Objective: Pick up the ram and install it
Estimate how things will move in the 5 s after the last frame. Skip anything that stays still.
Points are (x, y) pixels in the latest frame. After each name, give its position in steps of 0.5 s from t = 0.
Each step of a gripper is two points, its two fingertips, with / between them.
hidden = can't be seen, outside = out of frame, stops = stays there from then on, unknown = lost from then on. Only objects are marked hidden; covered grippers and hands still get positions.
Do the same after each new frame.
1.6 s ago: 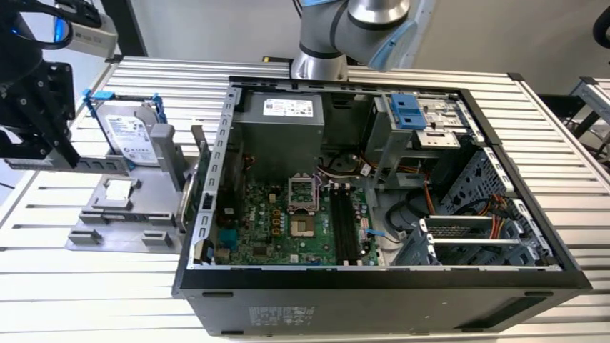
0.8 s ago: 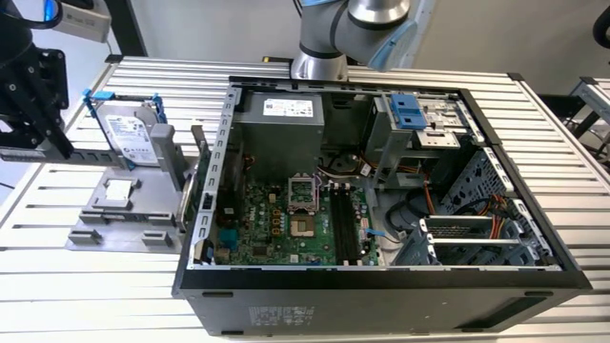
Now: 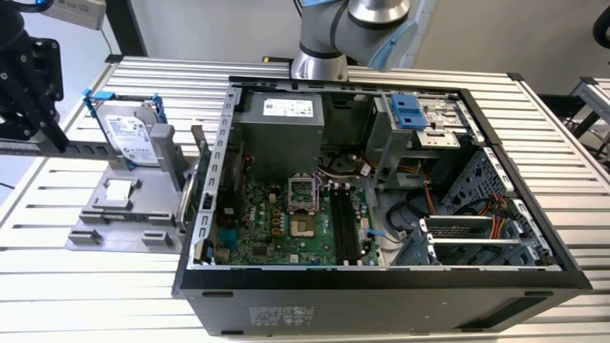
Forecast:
RAM stick: (54, 150) (52, 147) (50, 144) (50, 143) (50, 143) (49, 142) (49, 141) (53, 141) (61, 141) (73, 141) (82, 141)
gripper: (57, 146)/(57, 146) (55, 143)/(55, 143) (53, 140)/(53, 140) (52, 139)/(52, 139) (52, 139)/(52, 139) (51, 137)/(51, 137) (50, 137)/(50, 137) (55, 137)/(55, 137) (65, 137)/(65, 137) (77, 138)/(77, 138) (89, 138)/(89, 138)

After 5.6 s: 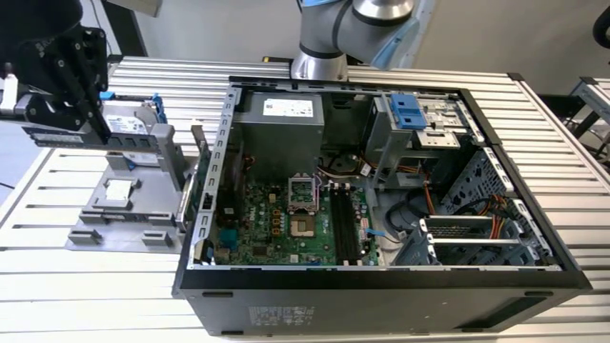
RAM stick: (92, 141) (100, 141) (109, 140) (117, 140) (125, 140) (133, 140) (141, 140) (144, 140) (146, 141) stops
gripper: (100, 138)/(100, 138) (107, 138)/(107, 138) (115, 138)/(115, 138) (124, 138)/(124, 138) (133, 138)/(133, 138) (142, 139)/(142, 139) (148, 139)/(148, 139) (149, 139)/(149, 139) (149, 139)/(149, 139) (152, 139)/(152, 139) (159, 139)/(159, 139)

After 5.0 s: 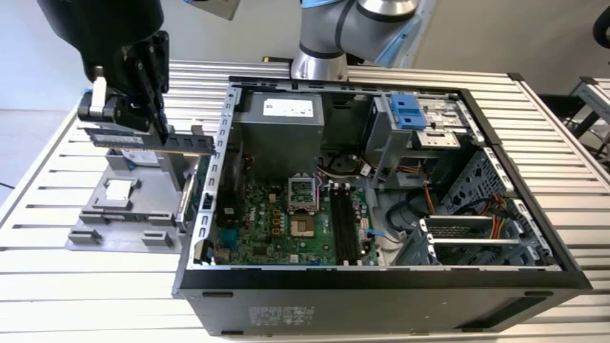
RAM stick: (151, 141) (158, 141) (166, 141) (174, 141) (182, 141) (190, 141) (199, 142) (206, 142) (213, 142) (221, 142) (228, 142)
gripper: (159, 139)/(159, 139) (165, 139)/(165, 139) (174, 139)/(174, 139) (183, 139)/(183, 139) (192, 140)/(192, 140) (199, 140)/(199, 140) (207, 140)/(207, 140) (215, 140)/(215, 140) (221, 140)/(221, 140) (228, 140)/(228, 140) (234, 140)/(234, 140)

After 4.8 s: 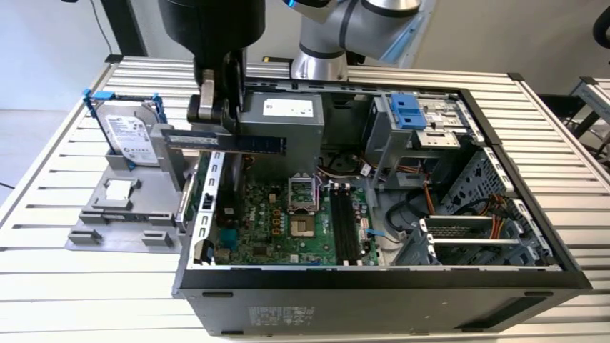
RAM stick: (225, 142) (231, 143) (238, 143) (244, 143) (253, 143) (260, 143) (267, 143) (274, 142) (280, 139) (286, 136) (291, 131)
gripper: (232, 140)/(232, 140) (238, 140)/(238, 140) (244, 140)/(244, 140) (251, 140)/(251, 140) (259, 141)/(259, 141) (267, 141)/(267, 141) (275, 141)/(275, 141) (283, 141)/(283, 141) (288, 139)/(288, 139) (293, 134)/(293, 134) (297, 130)/(297, 130)

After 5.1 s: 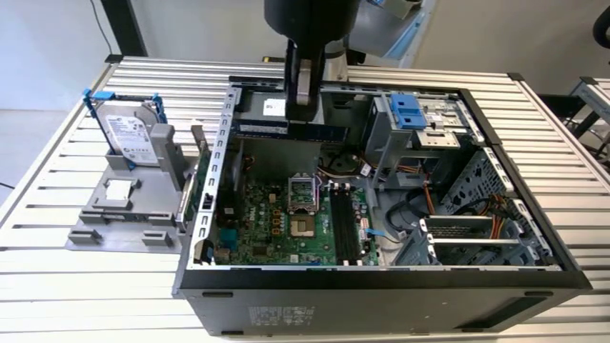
RAM stick: (292, 131) (296, 127) (300, 124) (305, 121) (308, 119) (312, 118) (316, 117) (324, 118) (336, 118) (349, 119) (362, 119)
gripper: (298, 129)/(298, 129) (302, 126)/(302, 126) (307, 123)/(307, 123) (311, 120)/(311, 120) (316, 119)/(316, 119) (318, 118)/(318, 118) (321, 118)/(321, 118) (331, 118)/(331, 118) (341, 118)/(341, 118) (354, 118)/(354, 118) (368, 119)/(368, 119)

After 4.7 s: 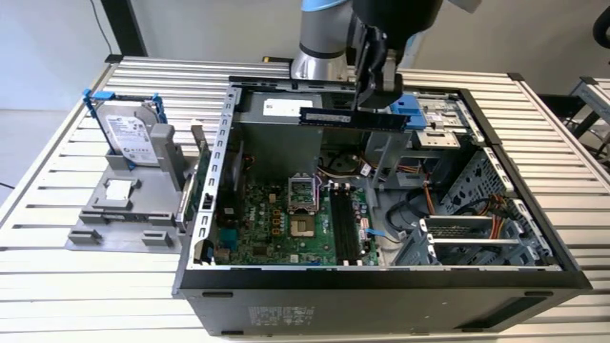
RAM stick: (354, 119) (366, 119) (369, 119) stops
gripper: (359, 118)/(359, 118) (372, 119)/(372, 119) stops

